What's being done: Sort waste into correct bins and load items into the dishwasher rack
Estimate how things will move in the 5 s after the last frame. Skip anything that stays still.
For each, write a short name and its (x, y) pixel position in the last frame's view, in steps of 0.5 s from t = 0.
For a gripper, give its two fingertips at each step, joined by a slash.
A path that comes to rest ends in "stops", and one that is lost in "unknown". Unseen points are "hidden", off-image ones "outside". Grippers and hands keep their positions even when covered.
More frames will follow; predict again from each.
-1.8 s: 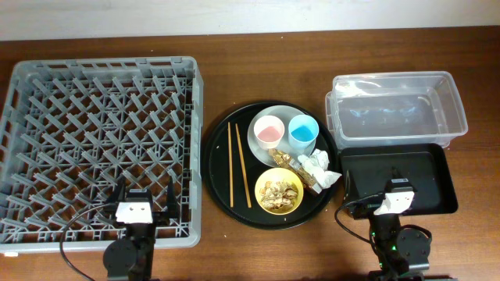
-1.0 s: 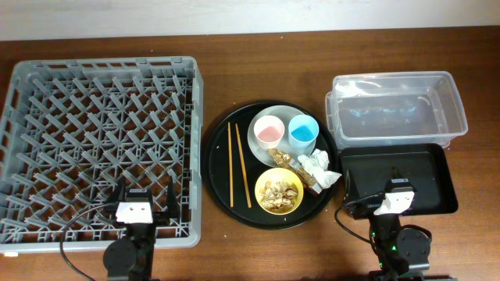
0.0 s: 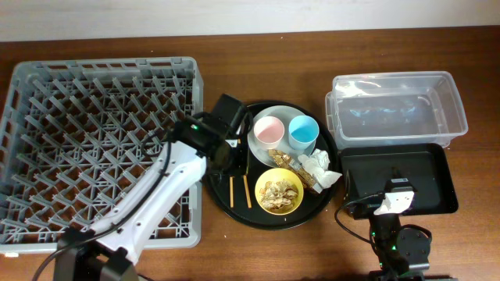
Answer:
wooden chopstick: (230, 165) (232, 165) (233, 165) (211, 158) (188, 152) stops
wooden chopstick: (243, 165) (243, 165) (243, 165) (243, 165) (243, 165) (243, 165) (233, 151) (203, 132) (182, 139) (182, 145) (183, 150)
robot's left gripper: (229, 168)/(241, 169) (226, 169)/(234, 169) (230, 172)/(235, 172) (198, 138)/(198, 138) (159, 155)/(191, 155) (244, 171)/(252, 171) (245, 175)/(247, 175) (185, 148)/(185, 148) (172, 152)/(195, 152) (151, 148)/(197, 144) (148, 158)/(194, 153)
robot's right gripper: (350, 171)/(390, 168) (350, 171)/(390, 168) (350, 171)/(391, 168) (350, 171)/(390, 168) (350, 171)/(390, 168) (350, 171)/(390, 168) (350, 171)/(390, 168) (350, 171)/(390, 168) (350, 171)/(390, 168) (340, 176)/(381, 161) (287, 181)/(301, 177)

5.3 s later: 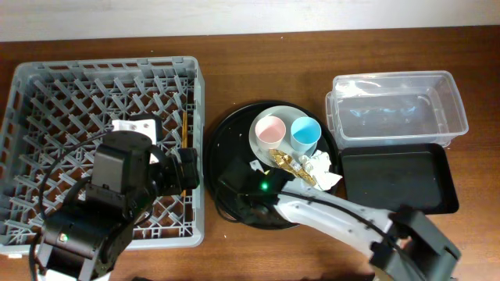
yellow bowl: (279, 191) (334, 174) (389, 156) (390, 154) (384, 159) (287, 178) (246, 202) stops
food scraps: hidden hidden (396, 165) (392, 182) stops
gold foil wrapper: (295, 170) (295, 171) (295, 173) (295, 173) (295, 173) (295, 173) hidden (296, 169) (303, 152) (384, 102) hidden
robot's right gripper: (249, 207)/(262, 202) (256, 202)/(256, 202) (374, 145)/(374, 145) (396, 152)/(396, 152) (396, 149)/(396, 149) (248, 200)/(249, 200) (274, 179)/(294, 167) (286, 183)/(302, 175) (286, 172)/(286, 172) (371, 85)/(395, 106) (303, 172)/(323, 169)

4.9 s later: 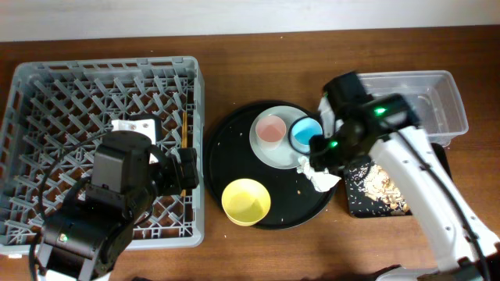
crumpled white napkin: (320, 171) hidden hidden hidden (384, 122) hidden hidden hidden hidden hidden hidden
blue cup: (306, 134) (306, 134) (306, 134) (306, 134) hidden (296, 121) (274, 131) (271, 143) (260, 151) (236, 136) (194, 110)
robot's left gripper: (148, 158)/(194, 153) (148, 158)/(194, 153) (148, 158)/(194, 153) (148, 158)/(194, 153) (148, 158)/(194, 153) (148, 158)/(194, 153) (254, 142)/(267, 182) (250, 140)/(246, 184) (258, 147)/(257, 176) (259, 148)/(259, 175) (233, 125)/(237, 149)
robot's right gripper: (313, 163)/(333, 162) (313, 175)/(317, 174) (375, 104)/(381, 105) (301, 141)/(316, 135) (293, 145)/(299, 142) (313, 119)/(313, 119) (296, 143)/(296, 143) (298, 148)/(298, 148) (284, 165)/(284, 164) (297, 149)/(297, 148) (309, 149)/(310, 147)

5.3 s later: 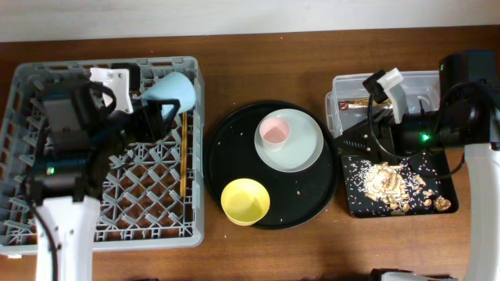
blue cup: (170, 95) (177, 98) (181, 100) stops
pink cup: (274, 133) (274, 133) (274, 133) hidden hidden hidden (290, 127) (250, 146) (209, 168) (204, 164) (208, 161)
robot's left gripper: (156, 103)/(177, 104) (155, 95)/(174, 91) (133, 95)/(171, 89) (134, 166)/(174, 156) (139, 175)/(178, 164) (139, 174)/(178, 164) (175, 158)/(205, 162) (213, 138)/(212, 175) (210, 158)/(214, 209) (208, 156)/(216, 202) (208, 160)/(214, 188)
robot's right gripper: (337, 142)/(344, 136) (333, 150)/(341, 144) (330, 131)/(340, 127) (249, 143)/(264, 132) (259, 143)/(262, 141) (260, 146)/(267, 141) (268, 110)/(268, 110) (272, 152)/(272, 151) (227, 176)/(227, 176) (224, 167)/(224, 166) (228, 164)/(227, 156)

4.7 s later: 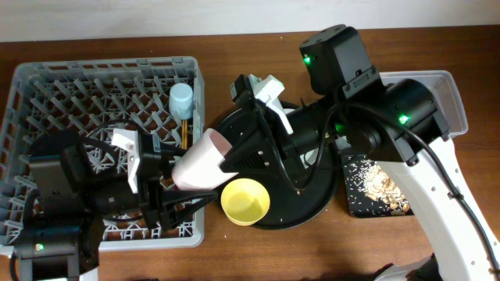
pink cup: (205, 161) (209, 162) (209, 162) (175, 136) (171, 137) (177, 145) (176, 144) (175, 144) (175, 144) (175, 144) hidden
robot's left gripper: (207, 157)/(215, 193) (208, 161)/(214, 189) (208, 161)/(214, 189) (184, 141)/(202, 156) (154, 141)/(176, 137) (153, 129)/(153, 129) (174, 139)/(174, 139) (192, 132)/(195, 132) (106, 182)/(145, 166) (251, 204)/(276, 220) (262, 210)/(272, 218)
robot's right gripper: (224, 166)/(224, 166) (261, 136)/(261, 136) (236, 162)/(236, 162) (284, 141)/(285, 140) (317, 135)/(320, 134) (316, 137)/(321, 134) (313, 139)/(326, 132) (312, 139)/(326, 133) (238, 202)/(259, 182) (434, 110)/(479, 129) (434, 110)/(478, 129)

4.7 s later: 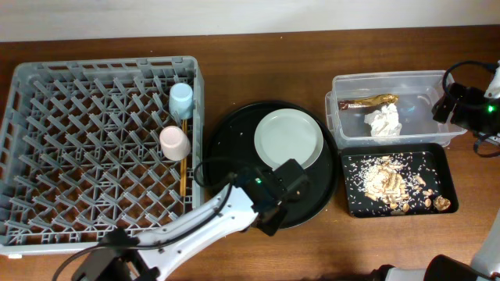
yellow bowl: hidden hidden hidden (135, 87) (129, 101) stops
light grey plate: (288, 140) (288, 140) (288, 140) (288, 140) (288, 140) (288, 140) (247, 135) (162, 129) (148, 142) (144, 146) (144, 147)
robot's left gripper: (253, 211)/(271, 223) (261, 212)/(269, 218) (200, 96)/(200, 96) (142, 74)/(142, 74) (95, 84)/(108, 64) (314, 152)/(328, 162) (311, 158)/(311, 158) (165, 142)/(165, 142) (141, 130)/(141, 130) (97, 109)/(122, 96) (66, 118)/(100, 96)
robot's right gripper: (434, 110)/(478, 129) (434, 110)/(478, 129) (434, 110)/(478, 129) (433, 110)/(478, 129) (433, 110)/(478, 129) (433, 110)/(477, 129) (433, 109)/(478, 129) (433, 110)/(478, 129) (433, 110)/(477, 129) (433, 110)/(477, 129) (393, 148)/(450, 143)

